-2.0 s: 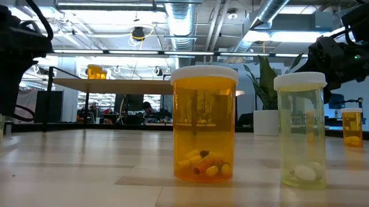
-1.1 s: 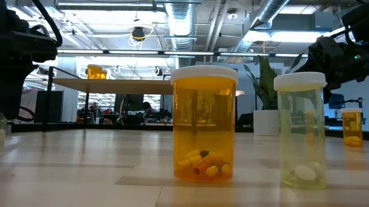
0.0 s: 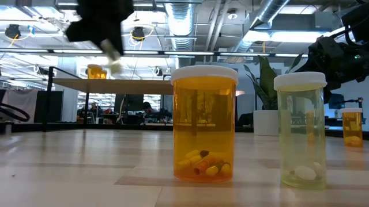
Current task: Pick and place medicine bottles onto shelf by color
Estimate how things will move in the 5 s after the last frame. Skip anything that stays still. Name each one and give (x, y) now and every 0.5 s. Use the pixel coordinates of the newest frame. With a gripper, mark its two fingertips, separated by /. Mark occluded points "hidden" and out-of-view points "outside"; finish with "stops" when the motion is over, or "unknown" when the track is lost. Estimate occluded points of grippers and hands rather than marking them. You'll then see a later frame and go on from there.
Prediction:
pale green pill bottle: (112, 56) (130, 54) (126, 66) (122, 76) (125, 78) (126, 78) (124, 76) (123, 75) (123, 78) stops
robot's left gripper: (119, 59)/(124, 56) (141, 53)/(145, 50) (126, 68)/(129, 67) (123, 75)/(126, 75) (126, 80)/(129, 80) (126, 79)/(129, 79) (125, 78)/(129, 78) (124, 74)/(128, 74) (125, 79)/(128, 79) stops

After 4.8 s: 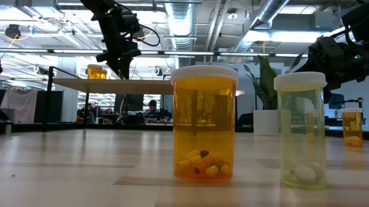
robot's left gripper: (122, 79)/(126, 79) (123, 79)/(126, 79) (122, 79)/(126, 79) (123, 81)/(126, 81) (122, 82)/(126, 82) (122, 81)/(128, 82) (123, 77)/(130, 77) (127, 71)/(135, 71) (140, 41)/(146, 37) (155, 19)/(160, 8) (108, 9)/outside

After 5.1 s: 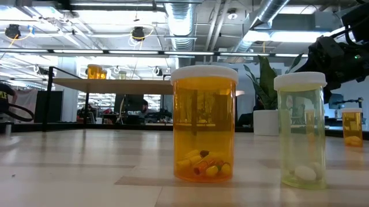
pale green pill bottle: hidden hidden hidden hidden hidden hidden hidden hidden (74, 51) (112, 56) (123, 62)
robot's left gripper: (73, 20)/outside outside outside outside outside outside outside outside (80, 51)/(82, 47) (126, 53)/(130, 50) (126, 64)/(129, 63)

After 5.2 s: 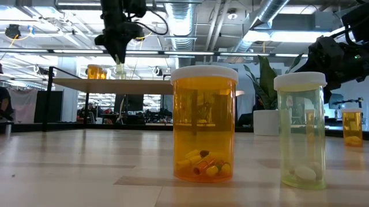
pale green pill bottle: (119, 64) (115, 70) (118, 71) (119, 70) (120, 71) (118, 73) (117, 73) stops
robot's left gripper: (118, 64)/(121, 63) (113, 69)/(116, 69) (116, 70)/(119, 69) (117, 69)/(120, 69) (117, 70)/(121, 70) (116, 72)/(119, 72) (114, 72)/(118, 72) (115, 74)/(118, 74) (115, 74)/(119, 74) (114, 76)/(118, 75) (113, 76)/(117, 76)

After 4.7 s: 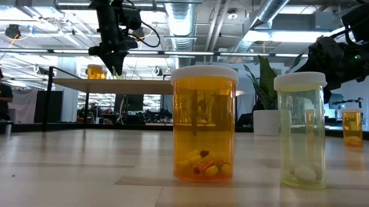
robot's left gripper: (114, 76)/(118, 76) (112, 76)/(116, 76) (111, 77)/(117, 77) (115, 76)/(121, 76) (115, 74)/(121, 74) (114, 72)/(120, 72) (117, 72)/(123, 71) (116, 69)/(122, 68) (118, 58)/(124, 56) (137, 39)/(142, 35) (155, 19)/(161, 9)

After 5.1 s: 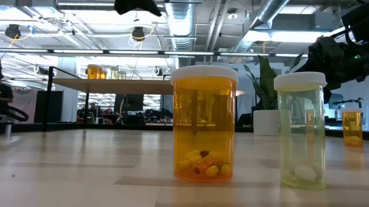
pink pill bottle: hidden hidden hidden hidden hidden hidden hidden hidden hidden (159, 24) (160, 37)
robot's left gripper: (162, 16)/(168, 4) (148, 12)/outside outside outside outside outside outside outside (60, 42)/(62, 37) (160, 26)/(164, 22) (158, 39)/(162, 38)

